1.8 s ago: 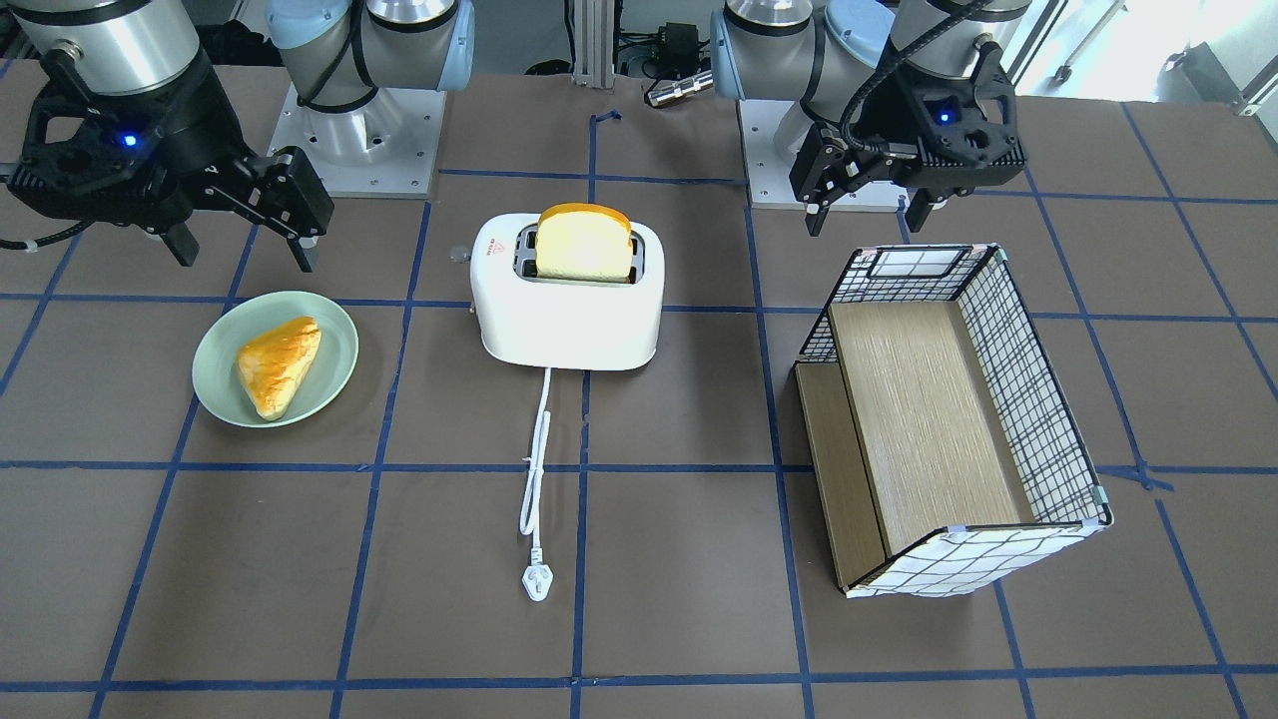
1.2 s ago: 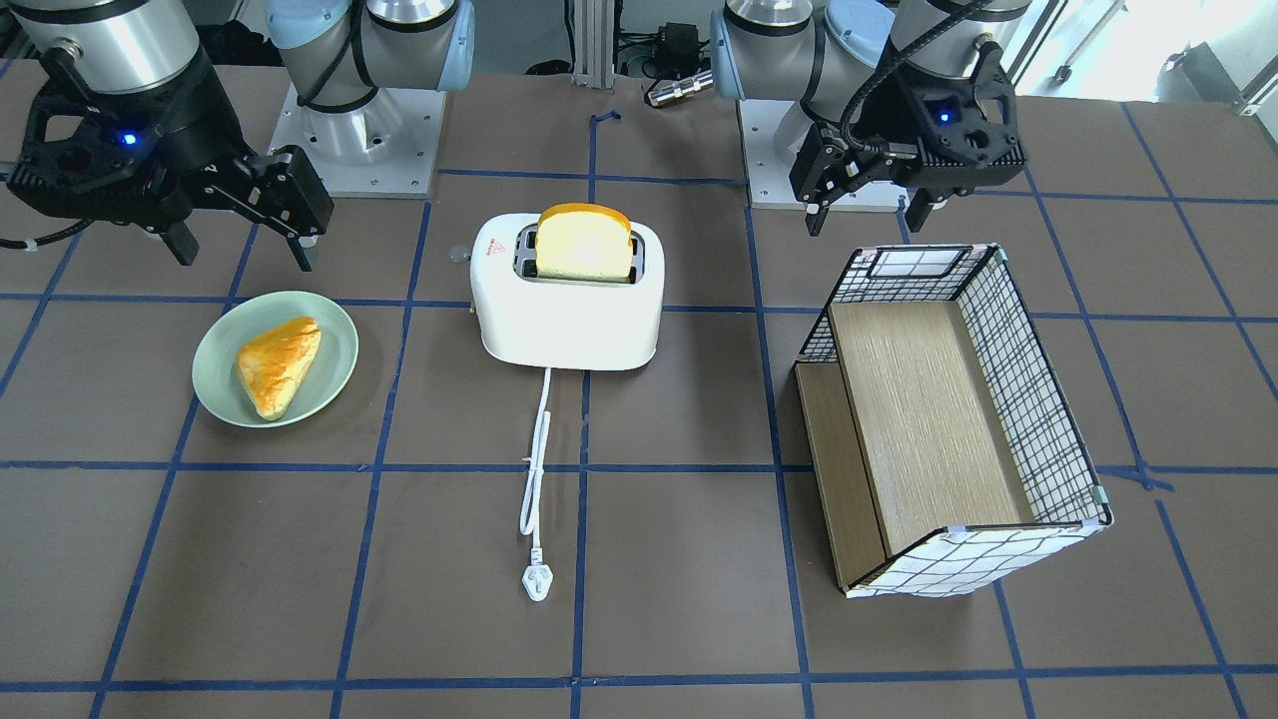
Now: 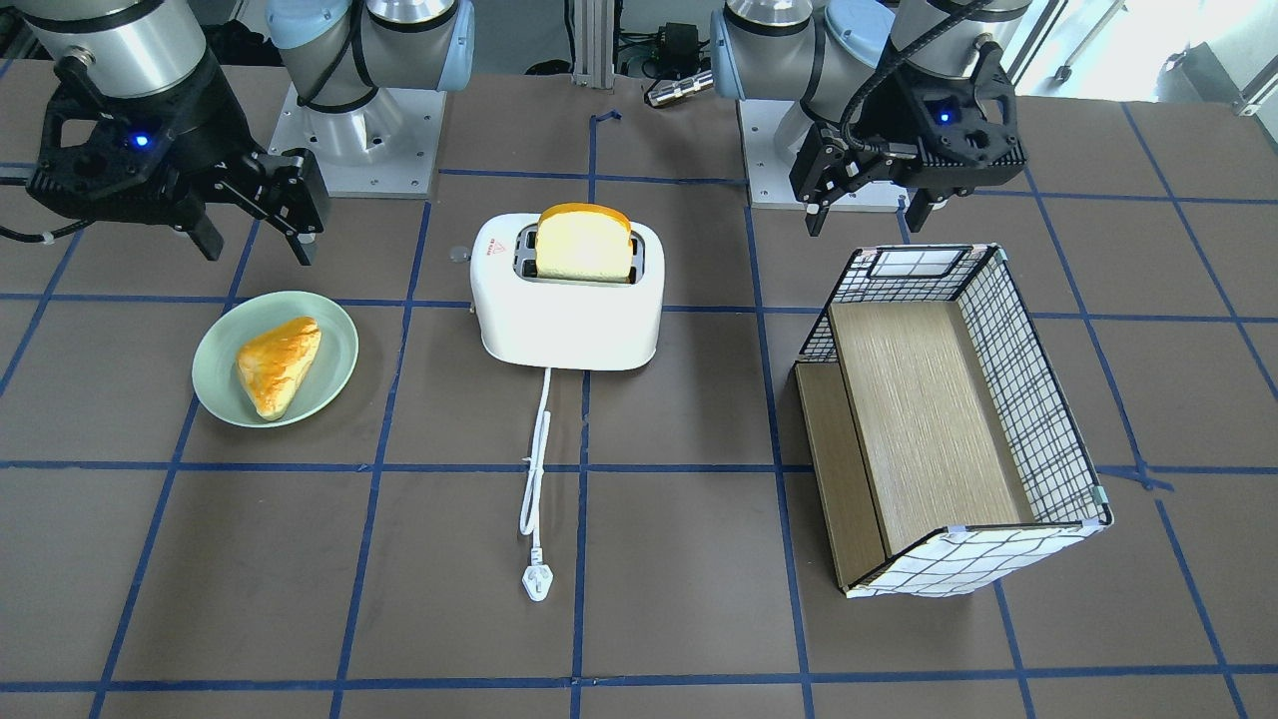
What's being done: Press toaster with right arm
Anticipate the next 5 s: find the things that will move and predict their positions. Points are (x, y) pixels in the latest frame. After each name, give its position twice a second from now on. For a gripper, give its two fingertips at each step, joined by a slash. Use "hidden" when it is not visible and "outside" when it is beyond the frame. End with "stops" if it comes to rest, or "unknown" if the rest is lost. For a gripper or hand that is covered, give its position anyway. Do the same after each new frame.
robot's right gripper: (310, 254)/(214, 248) (311, 219)/(302, 218) (374, 212)/(374, 212) (405, 209)/(405, 209) (416, 203)/(415, 203) (441, 219)/(440, 219) (446, 234)/(446, 234) (453, 241)/(453, 241) (457, 243)/(457, 243) stops

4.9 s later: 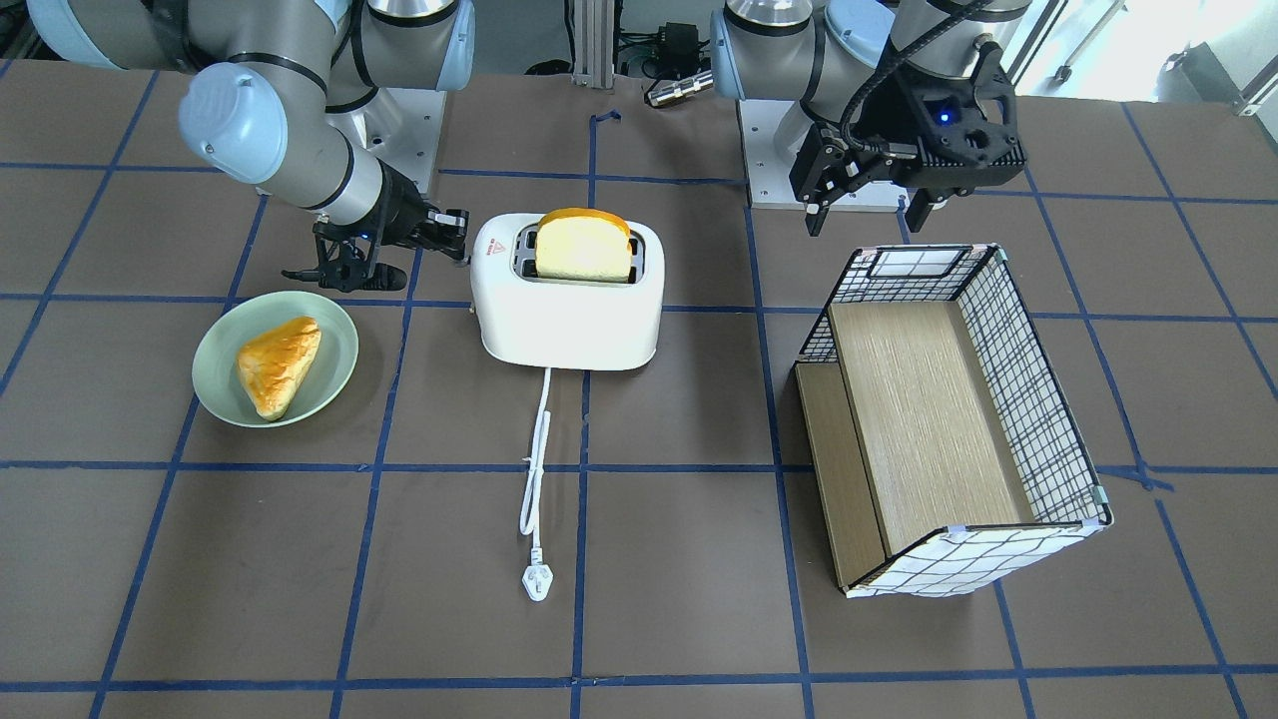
slice of bread: (583, 252) (583, 260) (583, 269) (582, 277) (581, 281) (583, 256) stops
robot's right gripper: (460, 250)/(459, 250) (461, 256)/(461, 256) (463, 264)/(462, 264) (465, 271)/(465, 271) (465, 275)/(465, 275) (448, 278)/(448, 278) (413, 260)/(413, 260) (331, 252)/(329, 252) (289, 290)/(226, 286) (297, 277)/(182, 273) (294, 271)/(177, 269)

